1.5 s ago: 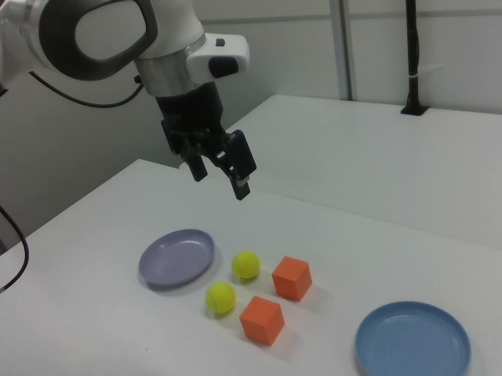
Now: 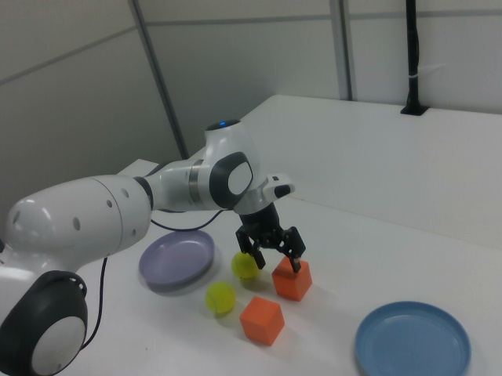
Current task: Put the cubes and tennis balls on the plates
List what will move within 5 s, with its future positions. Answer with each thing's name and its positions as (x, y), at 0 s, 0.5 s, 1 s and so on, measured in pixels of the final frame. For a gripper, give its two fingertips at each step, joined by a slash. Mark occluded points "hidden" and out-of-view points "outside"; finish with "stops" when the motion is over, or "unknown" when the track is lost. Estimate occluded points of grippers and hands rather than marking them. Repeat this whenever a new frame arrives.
orange cube: (292, 278) (294, 278) (296, 277) (302, 278) (309, 278) (322, 282) (355, 302) (389, 321) (408, 332) stops
gripper: (297, 270)/(264, 267) (303, 280)/(272, 280) (297, 285)/(282, 285) (307, 265)/(281, 263) (321, 259)/(291, 259) (333, 275)/(302, 275) (333, 278)/(312, 278) (409, 316)/(385, 312) (423, 320)/(386, 312) (330, 294)/(295, 290) (265, 307)/(231, 308)

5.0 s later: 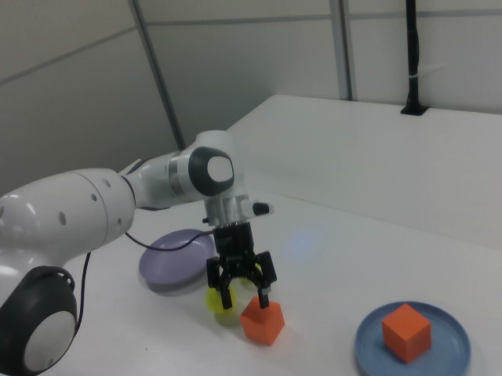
orange cube: (262, 320) (285, 317) (309, 313) (335, 319) (363, 337) (380, 348) stops
yellow tennis ball: (246, 265) (246, 265) (246, 265) (246, 265) (246, 265) (246, 265) (246, 265) (246, 265) (243, 262) (234, 248) (224, 233)
gripper: (265, 307)/(231, 308) (274, 326)/(240, 327) (297, 317)/(274, 316) (365, 341)/(337, 336) (387, 350)/(350, 342) (357, 298)/(317, 292) (289, 243)/(256, 244) (246, 246)/(215, 249) (259, 254)/(230, 260) (264, 270)/(240, 275) (240, 240)/(219, 244)

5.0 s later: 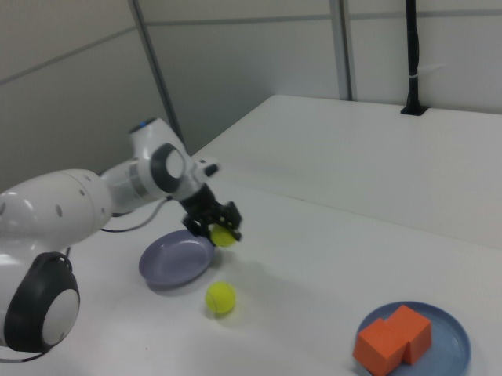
yellow tennis ball: (224, 233) (215, 242) (205, 250) (195, 258) stops
yellow tennis ball: (220, 298) (220, 298) (220, 298) (220, 298) (220, 298) (204, 253) (172, 245) (165, 252) (164, 259) (164, 266) (164, 268)
gripper: (240, 240)/(219, 244) (200, 240)/(177, 245) (197, 241)/(169, 249) (232, 288)/(201, 298) (239, 301)/(210, 309) (232, 258)/(210, 265) (186, 238)/(166, 244) (181, 248)/(160, 253) (192, 219)/(163, 223) (227, 213)/(196, 202) (244, 203)/(210, 192)

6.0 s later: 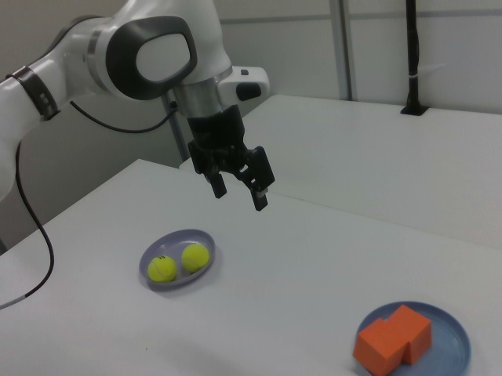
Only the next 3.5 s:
gripper: (262, 207)/(225, 196) (268, 208)/(230, 196) (280, 213)/(242, 198) (279, 211)/(242, 197) (281, 212)/(243, 197) (280, 212)/(243, 197) (276, 213)/(239, 197) (259, 223)/(220, 209)

